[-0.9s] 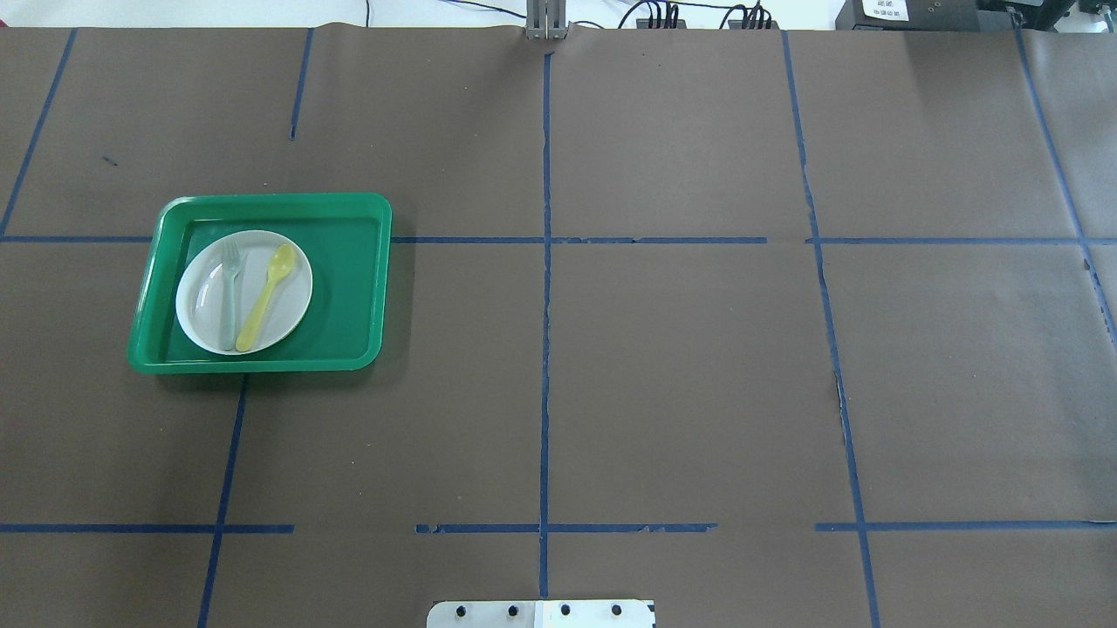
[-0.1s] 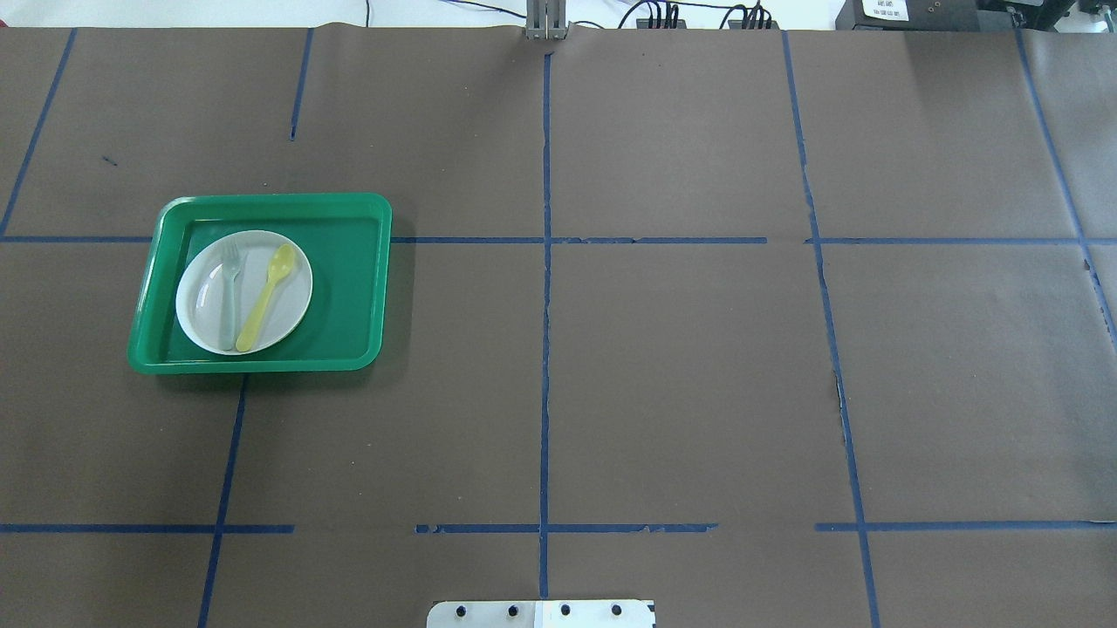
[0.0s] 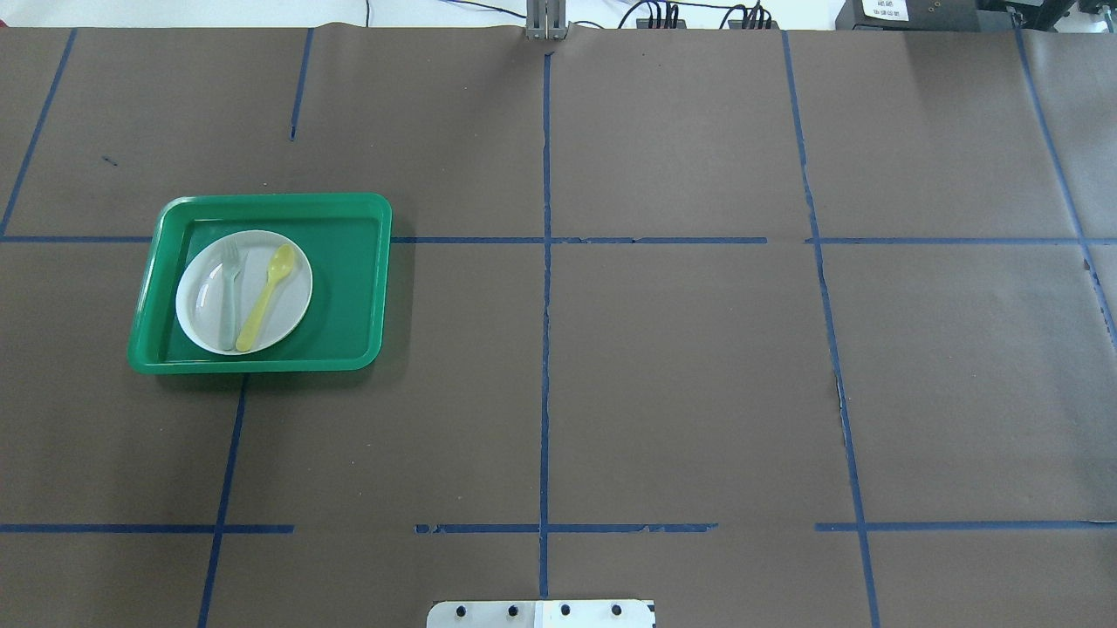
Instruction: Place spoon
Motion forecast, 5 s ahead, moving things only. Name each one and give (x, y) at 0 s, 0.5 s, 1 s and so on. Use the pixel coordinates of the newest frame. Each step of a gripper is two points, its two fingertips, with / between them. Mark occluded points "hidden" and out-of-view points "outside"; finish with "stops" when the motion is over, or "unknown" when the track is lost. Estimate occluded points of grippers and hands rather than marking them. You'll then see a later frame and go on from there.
yellow plastic spoon: (267, 295) (267, 295) (267, 295) (267, 295) (267, 295) (267, 295) (267, 295) (267, 298) (264, 299) (266, 290) (307, 277)
robot's left gripper: outside outside (24, 206)/(83, 227) (155, 234)/(213, 253) (213, 263)/(265, 283) (237, 279)/(275, 295) (245, 287)/(281, 303) (253, 292)/(283, 306) (261, 300)/(270, 304) (254, 294)/(264, 297) (308, 272)/(319, 272)

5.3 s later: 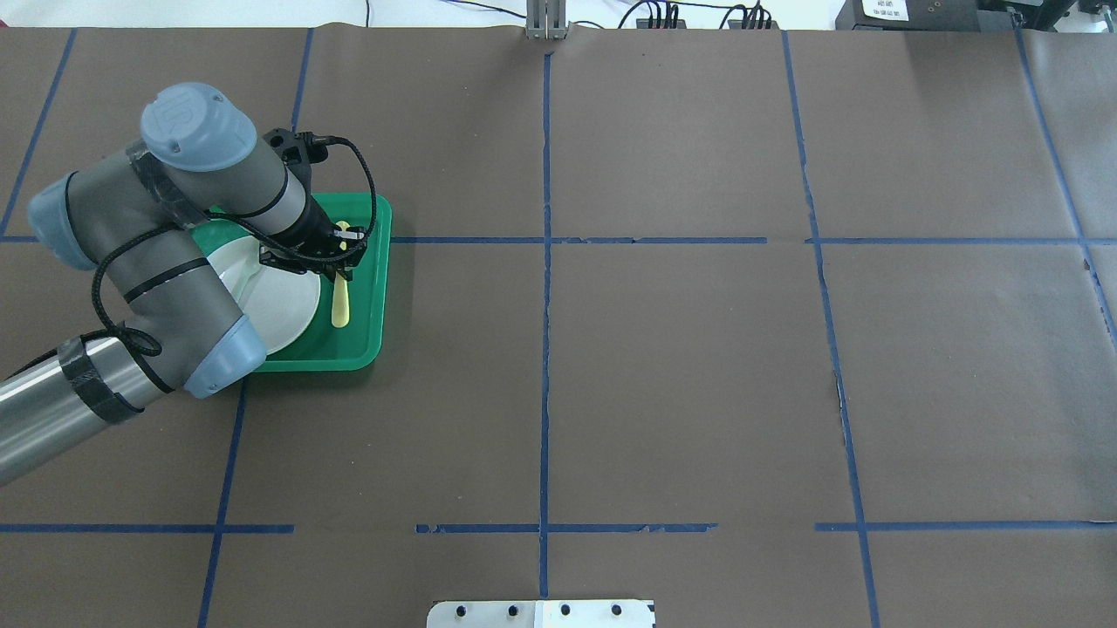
robot's left gripper: (335, 276)/(346, 275) (349, 286)/(360, 285) (347, 283)/(358, 282) (346, 282)/(360, 280) (347, 273)/(362, 271) (282, 250)/(333, 241) (124, 215)/(193, 216) outside outside outside outside

